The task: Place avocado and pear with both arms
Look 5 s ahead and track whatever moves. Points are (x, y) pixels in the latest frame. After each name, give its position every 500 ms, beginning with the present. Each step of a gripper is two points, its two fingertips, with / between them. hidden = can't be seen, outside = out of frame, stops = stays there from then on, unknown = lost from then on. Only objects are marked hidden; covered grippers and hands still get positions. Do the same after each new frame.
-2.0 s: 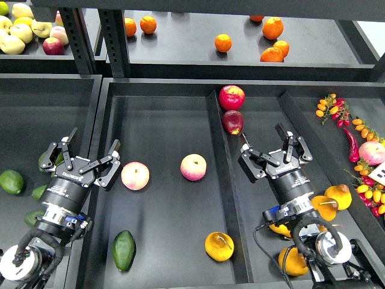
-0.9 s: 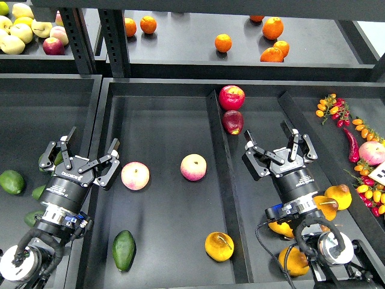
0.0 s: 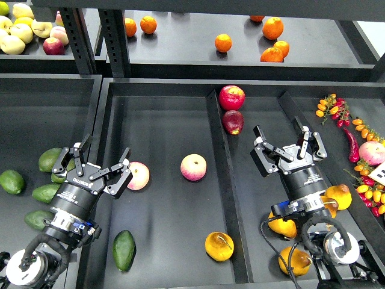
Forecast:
robot's left gripper: (103, 128)/(139, 144) (128, 104)/(150, 138) (169, 122)/(167, 163) (158, 211)/(130, 236) (143, 236)/(108, 247) (141, 239)/(105, 249) (139, 242)/(104, 249) (136, 238)/(101, 245) (134, 244)/(99, 249) (138, 249)/(103, 256) (138, 252)/(104, 258)

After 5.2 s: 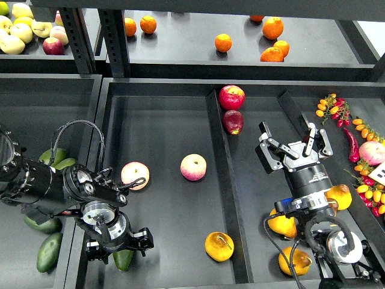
dark green avocado: (124, 250) (124, 250) (124, 250) (124, 251) (127, 252) (130, 252) (133, 243) (117, 221) (78, 211) (48, 211) (38, 225)
robot's left gripper: (135, 253)/(101, 260) (134, 246)/(100, 253) (131, 246)/(98, 253) (128, 247)/(104, 254) (130, 254)/(115, 258) (132, 255)/(121, 258) (133, 234)/(122, 237) (116, 222)/(105, 225) (66, 208)/(54, 212) (44, 214)/(31, 219) (38, 232)/(24, 237)

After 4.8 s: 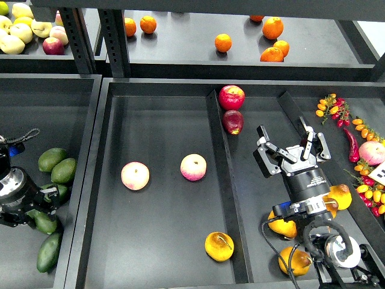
dark green avocado: (42, 219) (34, 233) (34, 233) (34, 243) (32, 255) (27, 267) stops
robot's left gripper: (42, 223)/(29, 229) (35, 238)/(21, 243) (34, 249)/(19, 255) (40, 249)/(17, 258) (44, 243)/(8, 257) (41, 214)/(6, 234) (21, 182)/outside (47, 153)/(41, 190) (70, 136)/(81, 172) (81, 140)/(107, 165) (79, 150)/(111, 167)
robot's right gripper: (295, 123)/(261, 129) (294, 123)/(261, 129) (294, 123)/(261, 129) (295, 123)/(261, 129) (294, 124)/(261, 130) (289, 126)/(256, 132) (274, 131)/(242, 140) (271, 137)/(239, 146) (273, 143)/(242, 157) (260, 144)/(235, 172) (231, 167)/(221, 202)

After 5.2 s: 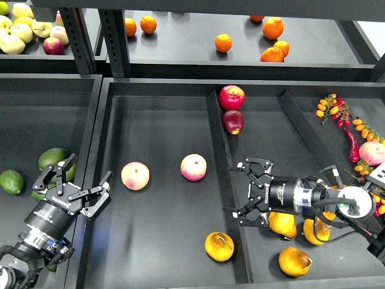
yellow pear: (220, 246) (220, 246) (220, 246) (220, 246) (220, 246) (220, 246) (219, 245) (218, 241) (216, 234) (218, 222) (243, 215)
robot's left gripper: (85, 159)/(117, 177) (87, 159)/(118, 177) (88, 158)/(120, 177) (89, 158)/(121, 177) (89, 159)/(121, 177) (89, 158)/(121, 177) (89, 159)/(121, 178) (88, 160)/(120, 179) (89, 160)/(121, 179) (94, 162)/(126, 182) (98, 164)/(129, 184)
robot's right gripper: (235, 169)/(229, 204) (224, 198)/(224, 233) (223, 216)/(225, 251) (228, 222)/(231, 256) (226, 222)/(228, 256) (223, 223)/(225, 257) (219, 227)/(221, 253) (215, 230)/(216, 240) (208, 221)/(208, 227) (214, 200)/(213, 206) (248, 211)/(248, 217)

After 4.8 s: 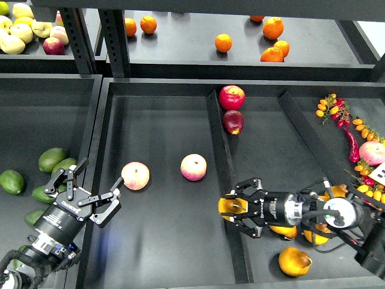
yellow pear: (232, 208) (258, 226) (269, 249) (268, 259) (267, 266) stops
robot's left gripper: (97, 164)/(128, 183) (98, 164)/(129, 184) (98, 164)/(129, 184) (97, 164)/(128, 184) (97, 165)/(128, 185) (97, 165)/(128, 185) (98, 166)/(129, 186) (100, 166)/(131, 187) (106, 171)/(136, 192) (98, 179)/(127, 197) (87, 174)/(117, 191)
robot's right gripper: (238, 202)/(237, 208) (260, 226)/(259, 232) (266, 247)/(266, 254) (268, 251)/(268, 263) (272, 247)/(272, 275) (270, 228)/(265, 263) (260, 171)/(245, 199) (247, 134)/(223, 154) (255, 140)/(228, 152) (260, 154)/(233, 169) (270, 139)/(240, 155)

